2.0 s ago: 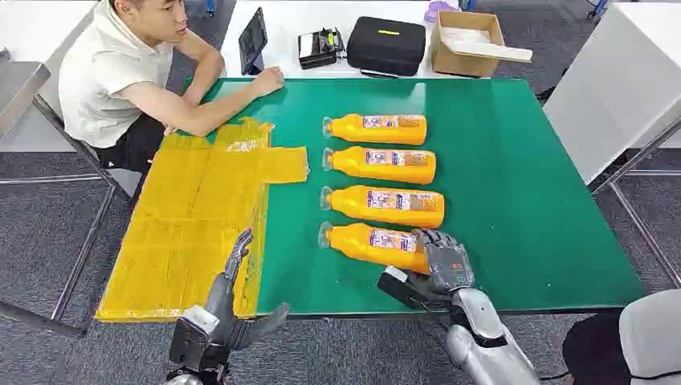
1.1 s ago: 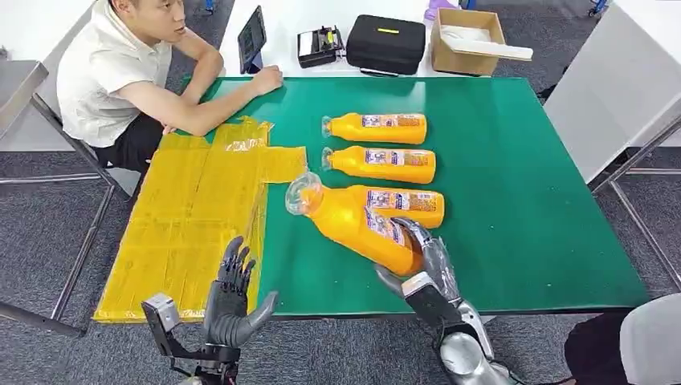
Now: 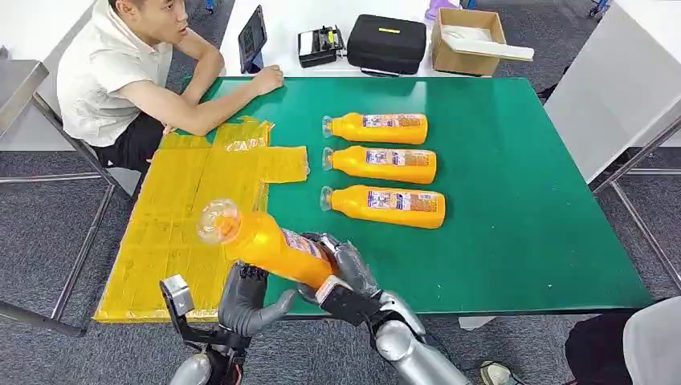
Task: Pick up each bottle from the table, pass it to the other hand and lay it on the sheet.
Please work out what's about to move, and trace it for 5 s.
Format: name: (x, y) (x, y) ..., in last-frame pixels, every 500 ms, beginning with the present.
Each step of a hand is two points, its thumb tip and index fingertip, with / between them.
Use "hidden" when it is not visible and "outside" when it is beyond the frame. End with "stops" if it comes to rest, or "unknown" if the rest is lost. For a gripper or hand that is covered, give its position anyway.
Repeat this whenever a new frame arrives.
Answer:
orange detergent bottle: (271, 248) (253, 263) (250, 260) (243, 258) (228, 246) (214, 234) (208, 233) (205, 235) (202, 236) (208, 232) (208, 231)
left robot hand: (294, 292)/(259, 242) (286, 281)/(261, 211) (282, 276)/(266, 222) (271, 271)/(251, 230) (251, 262)/(227, 222) (231, 253)/(203, 214) (228, 250)/(204, 212) (230, 248)/(211, 212) (232, 247)/(217, 211) (237, 241)/(231, 201) (242, 238)/(236, 199)
right robot hand: (299, 288)/(305, 235) (286, 302)/(287, 246) (283, 306)/(280, 242) (286, 316)/(304, 238) (314, 288)/(361, 215) (343, 260)/(417, 192) (348, 251)/(428, 185) (346, 247)/(428, 181) (344, 245)/(425, 179) (341, 247)/(420, 180) (345, 246)/(419, 181)

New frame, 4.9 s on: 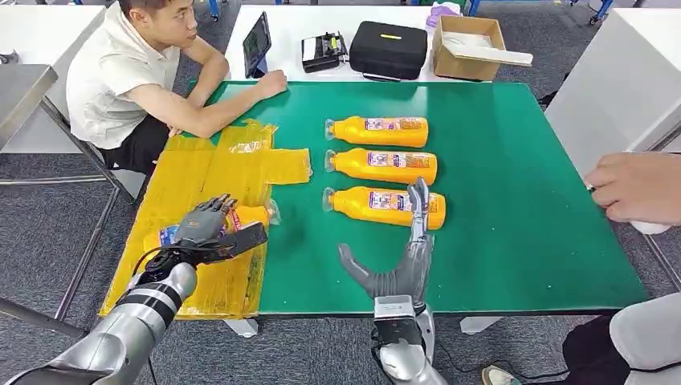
orange detergent bottle: (208, 231) (208, 233) (208, 236) (208, 236) (208, 236) (208, 236) (201, 227) (203, 182) (221, 133) stops
orange detergent bottle: (385, 205) (385, 205) (385, 205) (391, 214) (396, 225) (397, 231) (399, 223) (392, 209) (367, 208) (344, 214) (318, 225)
left robot hand: (240, 236)/(235, 199) (246, 246)/(240, 199) (252, 256)/(245, 199) (275, 263)/(243, 198) (295, 272)/(244, 202) (302, 281)/(249, 210) (304, 281)/(253, 209) (308, 280)/(258, 206) (304, 280)/(259, 213) (296, 278)/(259, 224) (298, 272)/(260, 217)
right robot hand: (343, 246)/(420, 180) (353, 248)/(415, 186) (364, 250)/(410, 192) (381, 252)/(425, 197) (392, 252)/(437, 202) (393, 249)/(436, 206) (392, 238)/(435, 205) (389, 225)/(425, 202) (378, 236)/(399, 203) (357, 256)/(372, 211) (334, 264)/(344, 219)
seated man's right hand: (279, 72)/(287, 84) (278, 69)/(286, 81) (277, 67)/(285, 77) (313, 150)/(323, 151) (340, 213)/(353, 208) (311, 210)/(324, 205) (247, 203)/(262, 201) (228, 171)/(244, 171) (257, 108)/(270, 109) (278, 81)/(286, 90) (278, 80)/(287, 90)
seated man's left hand: (176, 129)/(169, 137) (174, 127)/(168, 135) (173, 125)/(166, 133) (174, 125)/(168, 134) (176, 126)/(169, 134) outside (164, 114)/(167, 130) (159, 115)/(164, 128) (148, 108)/(156, 117) (147, 102)/(156, 113) outside

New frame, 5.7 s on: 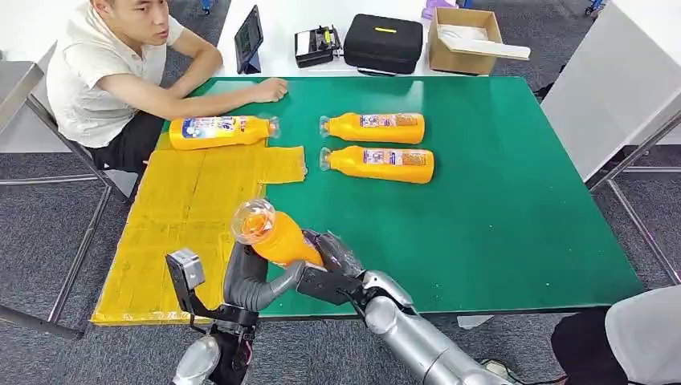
orange detergent bottle: (282, 240) (273, 241) (268, 238) (269, 239) (234, 233) (215, 233) (220, 240) (220, 235) (225, 235) stops
left robot hand: (302, 264)/(262, 208) (297, 255)/(264, 201) (294, 245)/(268, 205) (296, 244)/(272, 207) (264, 237)/(233, 202) (251, 242)/(226, 205) (260, 257)/(255, 216) (263, 255)/(262, 214) (266, 247)/(268, 208) (266, 247)/(268, 208) (279, 255)/(285, 196)
right robot hand: (301, 277)/(305, 231) (294, 277)/(297, 230) (287, 279)/(291, 228) (282, 285)/(291, 217) (313, 287)/(338, 222) (336, 277)/(368, 217) (347, 263)/(383, 205) (338, 258)/(384, 202) (344, 250)/(390, 196) (340, 251)/(385, 195) (349, 249)/(380, 190)
right bystander's hand: outside outside outside outside outside outside (651, 147)/(627, 164) (643, 171)/(620, 190) (676, 158)/(659, 170) outside outside

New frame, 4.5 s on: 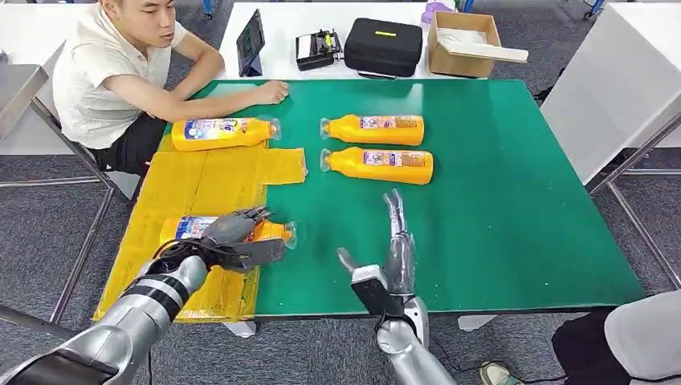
orange detergent bottle: (225, 235) (226, 237) (226, 237) (226, 237) (226, 237) (226, 237) (226, 237) (223, 193) (221, 158) stops
orange detergent bottle: (380, 164) (380, 164) (387, 180) (394, 196) (397, 205) (392, 203) (375, 199) (368, 198) (350, 202) (295, 220) (267, 226)
left robot hand: (266, 247)/(268, 208) (279, 255)/(285, 196) (295, 268)/(290, 202) (311, 281)/(294, 209) (321, 287)/(297, 211) (324, 285)/(297, 208) (325, 287)/(295, 205) (322, 287)/(294, 216) (319, 282)/(292, 224) (318, 263)/(281, 212) (306, 247)/(270, 192)
right robot hand: (340, 251)/(385, 195) (349, 249)/(380, 190) (368, 236)/(404, 188) (387, 224)/(427, 185) (398, 216)/(440, 185) (398, 216)/(434, 189) (398, 220)/(416, 191) (383, 230)/(400, 194) (360, 242)/(375, 200) (311, 267)/(320, 217) (290, 279)/(299, 225)
seated man's right hand: (280, 82)/(288, 91) (279, 80)/(287, 89) (307, 124)/(318, 127) (335, 167)/(349, 165) (350, 192)/(366, 187) (333, 190)/(350, 187) (270, 201)/(285, 192) (250, 174)/(265, 175) (220, 131)/(232, 138) (166, 49)/(174, 43) (181, 51)/(189, 47)
seated man's left hand: outside outside outside outside outside outside (163, 110)/(167, 121) (159, 105)/(163, 118) (153, 101)/(156, 114) (140, 100)/(144, 111) (144, 107)/(147, 119)

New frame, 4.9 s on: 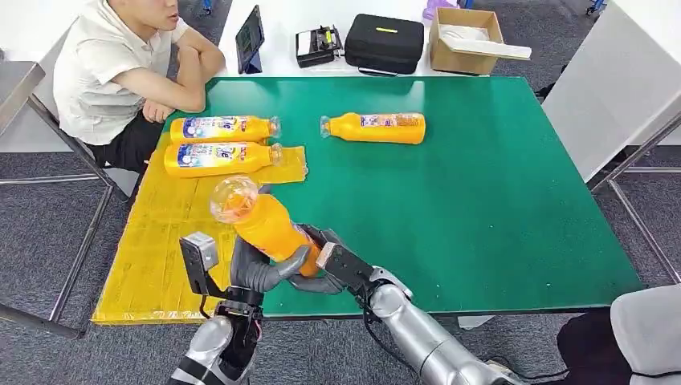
orange detergent bottle: (268, 227) (261, 223) (247, 227) (234, 231) (226, 234) (224, 236) (227, 236) stops
orange detergent bottle: (376, 129) (376, 129) (376, 129) (376, 129) (376, 129) (376, 129) (376, 129) (376, 129) (376, 129) (376, 129) (386, 176)
left robot hand: (308, 248)/(268, 189) (300, 244)/(279, 202) (276, 249)/(261, 204) (251, 255)/(243, 205) (238, 255)/(236, 210) (242, 248)/(237, 210) (246, 244)/(245, 207) (250, 244)/(254, 211) (263, 261)/(275, 213) (285, 283)/(306, 225) (308, 289)/(315, 219)
right robot hand: (291, 279)/(300, 225) (286, 279)/(294, 225) (322, 259)/(337, 209) (357, 240)/(381, 192) (381, 228)/(408, 181) (370, 226)/(411, 180) (363, 227)/(410, 178) (364, 224)/(408, 174) (383, 202)/(417, 147) (392, 194)/(428, 145) (396, 199)/(432, 164)
seated man's right hand: (181, 51)/(189, 47) (181, 51)/(189, 47) (181, 51)/(189, 47) (181, 51)/(189, 47) (181, 51)/(189, 47) (181, 52)/(189, 48) (182, 55)/(190, 51) (184, 57)/(193, 53) (183, 54)/(191, 50) (320, 97)/(337, 93) (340, 164)/(357, 160)
right bystander's hand: outside outside outside outside (621, 189)/(596, 199) (623, 199)/(598, 213) (624, 211)/(601, 231) outside outside (668, 53)/(651, 36) (653, 71)/(637, 54)

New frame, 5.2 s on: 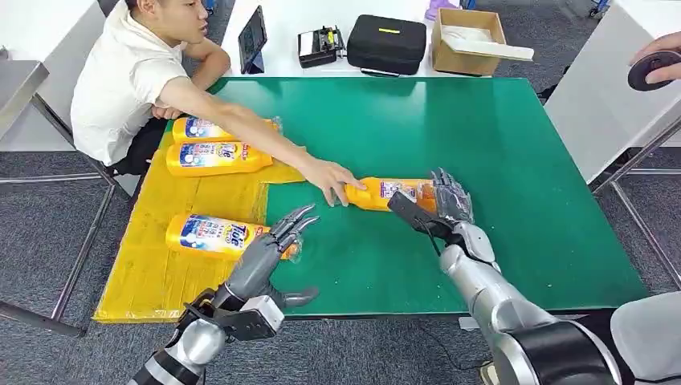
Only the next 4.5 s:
orange detergent bottle: (231, 237) (230, 238) (229, 238) (229, 238) (228, 220) (227, 202) (227, 187) stops
orange detergent bottle: (390, 195) (389, 197) (388, 200) (387, 202) (380, 197) (372, 192) (355, 191) (300, 204) (255, 214) (251, 216)
left robot hand: (317, 291)/(318, 217) (321, 290)/(322, 216) (326, 289)/(325, 214) (330, 288)/(329, 213) (320, 277)/(308, 209) (309, 266)/(287, 205) (301, 255)/(270, 201) (300, 245)/(268, 198) (299, 238)/(265, 195) (295, 239)/(263, 199)
right robot hand: (398, 201)/(433, 171) (399, 207)/(427, 177) (399, 212)/(422, 183) (400, 218)/(416, 188) (388, 221)/(406, 189) (375, 225)/(395, 189) (356, 232)/(377, 191) (313, 251)/(327, 201) (277, 269)/(287, 209) (269, 278)/(284, 211)
seated man's right hand: (348, 190)/(365, 187) (314, 203)/(331, 197) (280, 215)/(297, 208) (246, 228)/(263, 218) (218, 164)/(232, 156) (190, 101)/(201, 93) (169, 50)/(178, 44) (176, 51)/(184, 45) stops
right bystander's hand: (647, 79)/(631, 61) (647, 85)/(628, 72) (646, 91)/(625, 83) (646, 97)/(621, 94) outside outside outside outside outside outside

